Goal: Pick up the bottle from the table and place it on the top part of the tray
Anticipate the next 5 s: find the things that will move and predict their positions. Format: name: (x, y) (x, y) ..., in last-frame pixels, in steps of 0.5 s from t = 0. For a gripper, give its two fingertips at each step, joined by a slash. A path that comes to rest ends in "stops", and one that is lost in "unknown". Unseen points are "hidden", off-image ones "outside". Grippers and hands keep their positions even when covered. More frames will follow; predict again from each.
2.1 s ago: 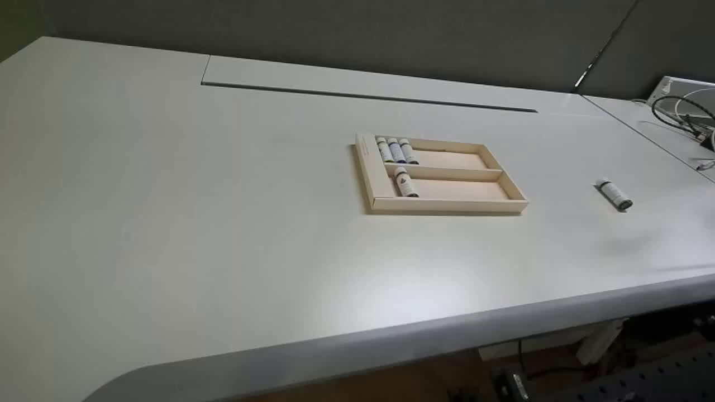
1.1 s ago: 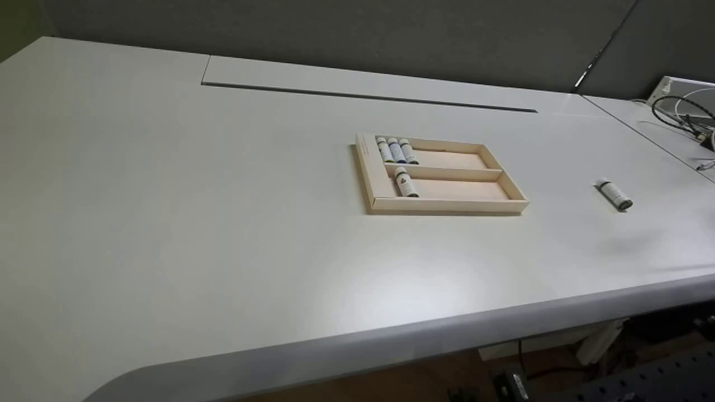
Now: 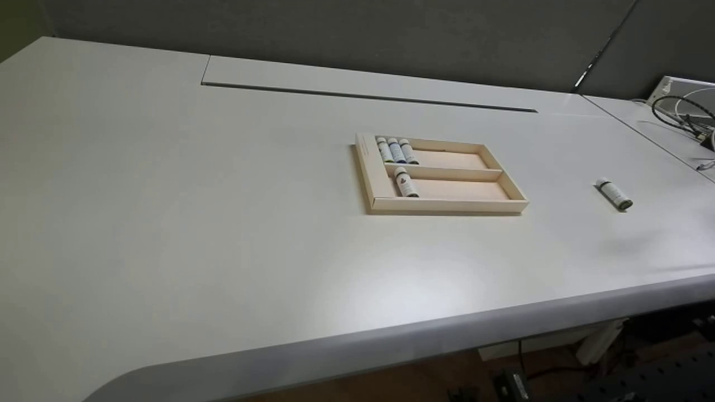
small white-labelled bottle: (614, 194) (614, 194) (614, 194) (614, 194) (614, 194) (614, 194) (614, 194) (613, 193) (584, 175) (555, 157) (512, 143)
gripper: outside outside outside/(689, 53) (692, 144)/(657, 144) (688, 146)/(652, 146) (663, 175)/(629, 175) (635, 192)/(608, 195) (618, 195)/(607, 196) (608, 188)/(598, 188) (568, 157)/(559, 158) (513, 143)/(504, 144)

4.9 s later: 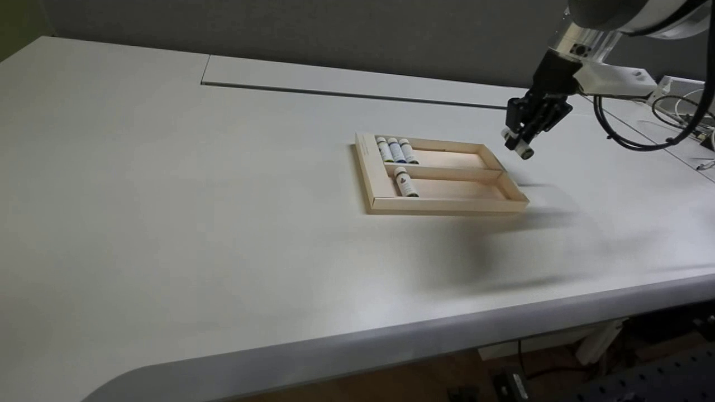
small white-labelled bottle: (517, 144) (481, 134) (470, 140) (467, 144) (461, 144) (449, 143) (438, 142) (430, 144) (423, 148) (419, 152) (414, 155)
gripper: (519, 146)/(510, 147) (483, 136)/(474, 136) (468, 145)/(458, 145) (469, 145)/(459, 145) (464, 146)/(455, 146) (448, 146)/(439, 146) (438, 145)/(429, 145) (432, 146)/(422, 146) (427, 149)/(417, 149) (424, 152)/(414, 151) (419, 155)/(408, 155)

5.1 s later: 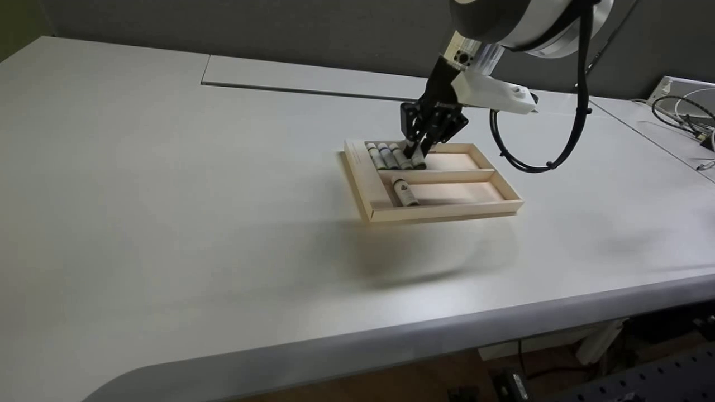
gripper: (418, 156)/(408, 155) (423, 155)/(412, 155) (426, 152)/(415, 151) (426, 155)/(416, 154) (432, 159)/(411, 158) (438, 145)/(414, 143) (441, 148)/(437, 148) (435, 160)/(435, 160) (424, 163)/(424, 163) (414, 159)/(413, 159) (421, 130)/(421, 130)

